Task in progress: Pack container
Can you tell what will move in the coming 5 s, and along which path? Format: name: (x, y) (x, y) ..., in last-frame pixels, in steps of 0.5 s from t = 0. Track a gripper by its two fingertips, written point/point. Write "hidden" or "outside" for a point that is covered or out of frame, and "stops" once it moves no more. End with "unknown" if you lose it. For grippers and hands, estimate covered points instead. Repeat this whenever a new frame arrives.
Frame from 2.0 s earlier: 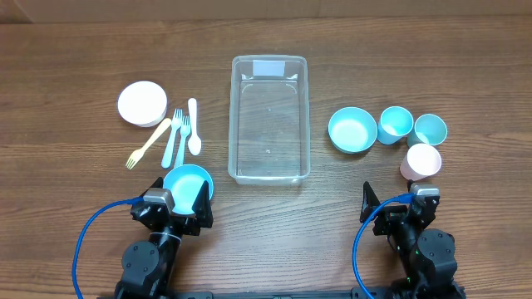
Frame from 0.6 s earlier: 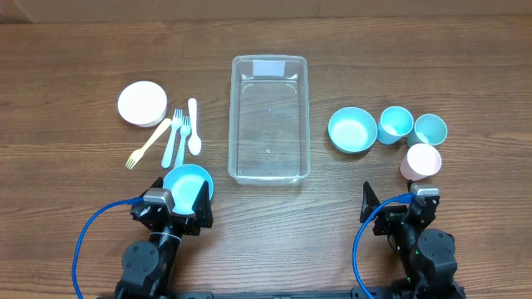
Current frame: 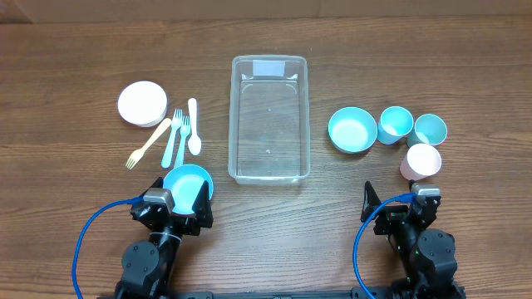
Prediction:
blue cup: (395, 125) (395, 125) (395, 125) (395, 125) (394, 124) (398, 93) hidden hidden (280, 91) stops
robot's right gripper: (367, 183)/(408, 183) (360, 183)/(389, 189) (370, 108)/(413, 118) (364, 108)/(395, 119) (377, 109)/(388, 116) (385, 101)/(385, 101) (268, 77)/(268, 77) (274, 92)/(275, 92) (269, 92)/(280, 91) (312, 47)/(334, 49) (455, 104)/(475, 117)

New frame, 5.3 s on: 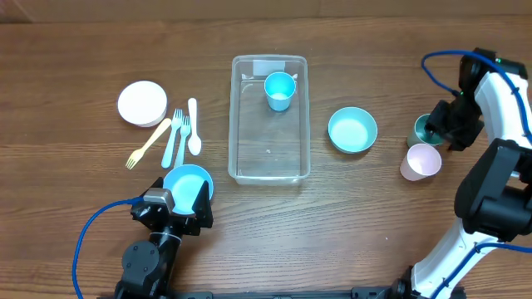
green cup: (428, 130) (374, 80) (309, 48) (282, 68) (281, 76) (279, 86) stops
pink cup: (421, 162) (421, 162) (421, 162) hidden hidden hidden hidden (419, 162) (415, 51) (376, 44) (328, 63)
robot's right gripper: (431, 138)/(449, 148) (455, 98)/(455, 98) (300, 65)/(300, 65) (294, 77)/(295, 77) (291, 76)/(302, 77) (333, 72)/(356, 75) (441, 142)/(463, 157) (416, 165)/(436, 181) (449, 85)/(449, 85) (301, 71)/(301, 71) (294, 67)/(313, 71)

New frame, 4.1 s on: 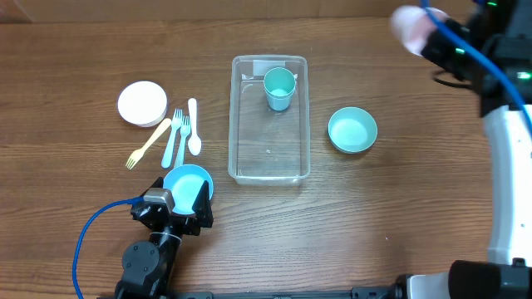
pink cup: (415, 29) (366, 48) (318, 67) (279, 82) stops
teal bowl: (352, 130) (352, 130) (352, 130) (347, 129) (320, 122) (293, 115) (278, 117) (265, 128) (268, 136) stops
robot's right gripper: (427, 38)/(427, 38) (301, 73)/(301, 73) (309, 57)/(330, 61) (373, 128)/(392, 138) (360, 141)/(366, 143) (380, 77)/(380, 77) (307, 126)/(307, 126) (286, 130)/(286, 130) (277, 135)/(289, 138) (334, 120)/(363, 125) (364, 191)/(416, 182)

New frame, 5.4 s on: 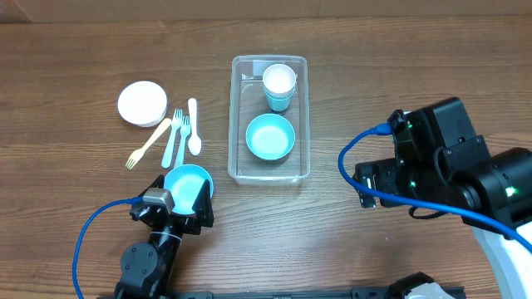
pale pink bowl: (142, 104) (142, 104) (142, 104) (142, 104) (140, 105) (146, 103) (204, 74) (252, 114) (270, 134) stops
robot's left gripper: (165, 176)/(206, 181) (131, 173)/(181, 169) (102, 123)/(157, 125) (92, 124)/(132, 118) (119, 117)/(144, 114) (129, 107)/(129, 107) (179, 66)/(180, 66) (253, 119)/(253, 119) (246, 117)/(263, 123) (207, 126)/(211, 127) (166, 187)/(188, 184)
robot's right gripper: (356, 183)/(406, 175) (374, 197)/(426, 185) stops

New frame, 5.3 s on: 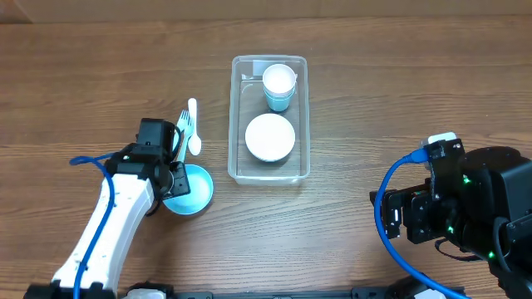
blue bowl: (187, 189) (195, 181) (222, 156) (266, 123) (270, 133) stops
robot's left gripper: (154, 192)/(179, 185) (176, 190)/(178, 189) (156, 135)/(156, 135) (245, 120)/(245, 120) (252, 134)/(253, 134) (247, 120)/(261, 123) (128, 98)/(159, 92) (159, 134)/(197, 128) (168, 143)/(198, 140) (182, 151)/(210, 148) (191, 148)/(200, 148)

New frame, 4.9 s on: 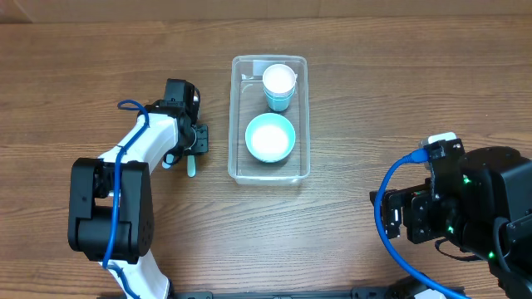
teal plastic fork: (191, 147) (193, 153) (203, 136) (242, 98) (245, 124) (245, 124) (245, 125) (250, 125) stops
white plastic spoon: (196, 125) (209, 126) (216, 123) (216, 123) (216, 123) (216, 123) (216, 123) (219, 127) stops
robot's left gripper: (190, 149)/(200, 148) (194, 155)/(195, 155) (195, 135)/(195, 135) (247, 95)/(247, 95) (232, 93)/(253, 94) (189, 122)/(217, 109) (197, 134)/(227, 109) (209, 154)/(229, 128) (195, 121)/(210, 96) (198, 116)/(215, 97) (198, 119)/(211, 104)

